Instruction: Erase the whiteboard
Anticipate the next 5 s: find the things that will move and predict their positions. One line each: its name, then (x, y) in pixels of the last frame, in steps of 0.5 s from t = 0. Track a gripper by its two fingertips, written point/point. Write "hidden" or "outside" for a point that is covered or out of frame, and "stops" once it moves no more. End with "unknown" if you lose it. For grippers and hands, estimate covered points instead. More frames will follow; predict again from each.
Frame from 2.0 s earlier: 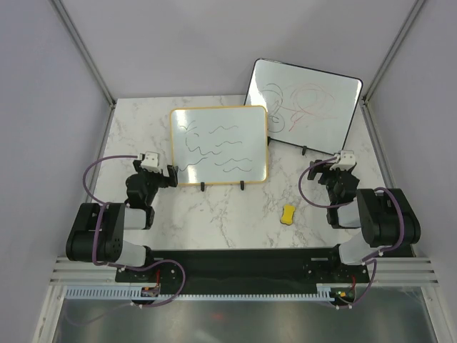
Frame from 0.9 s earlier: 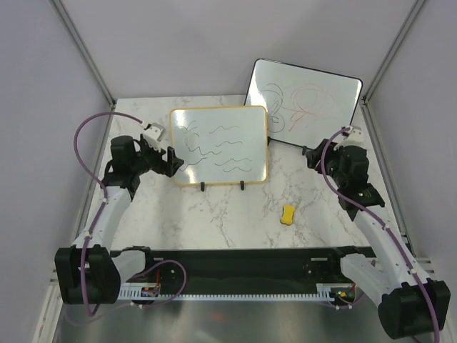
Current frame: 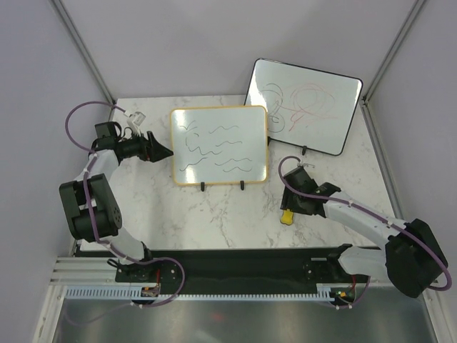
left gripper: (174, 153)/(151, 131) (176, 154)/(152, 132) (177, 154)/(154, 132) (178, 154)/(155, 132) (177, 152)/(156, 131) (177, 148)/(163, 136) (178, 146)/(175, 144) stops
right gripper: (282, 209)/(298, 212) (281, 212)/(296, 214) (282, 213)/(296, 215) (283, 212)/(295, 214) (273, 167)/(284, 168) (220, 127)/(230, 125) (183, 123)/(193, 119) (180, 124)/(190, 120) (183, 121)/(193, 117) (184, 120)/(194, 116) (230, 117)/(241, 115)

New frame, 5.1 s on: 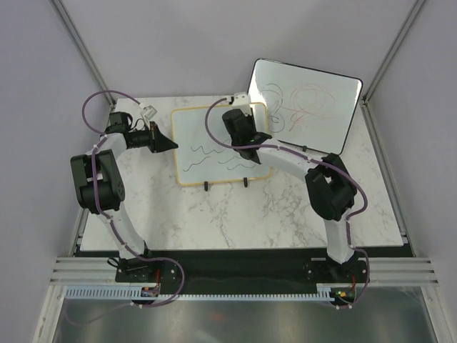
right gripper: (239, 116)/(251, 115) (213, 135)/(224, 133) (182, 151)/(193, 148) (183, 148)/(194, 143) (181, 133)/(192, 129) (181, 145)/(191, 141) (189, 160)/(199, 156) (221, 152)/(232, 149) (223, 149)/(235, 146) (215, 148)/(226, 146) (242, 143)/(254, 142)

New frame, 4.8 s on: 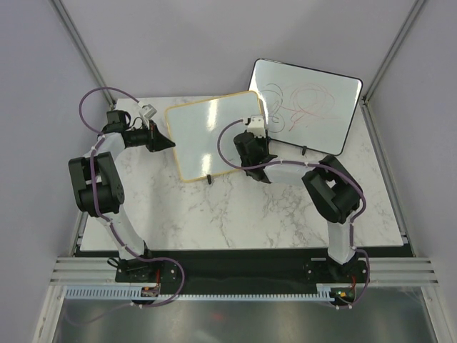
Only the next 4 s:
left gripper: (176, 145)/(174, 143) (175, 145)/(173, 143) (175, 146)/(173, 143) (175, 146)/(173, 144) (175, 146)/(173, 144) (175, 146)/(173, 144) (176, 149)/(160, 130) (175, 160)/(159, 142) (159, 187)/(158, 162)
right gripper: (256, 139)/(267, 139) (227, 148)/(238, 146) (245, 143)/(256, 142) (243, 131)/(254, 130) (272, 150)/(283, 150) (281, 188)/(293, 188) (271, 186)/(296, 189) (305, 174)/(349, 167) (315, 181)/(363, 178)

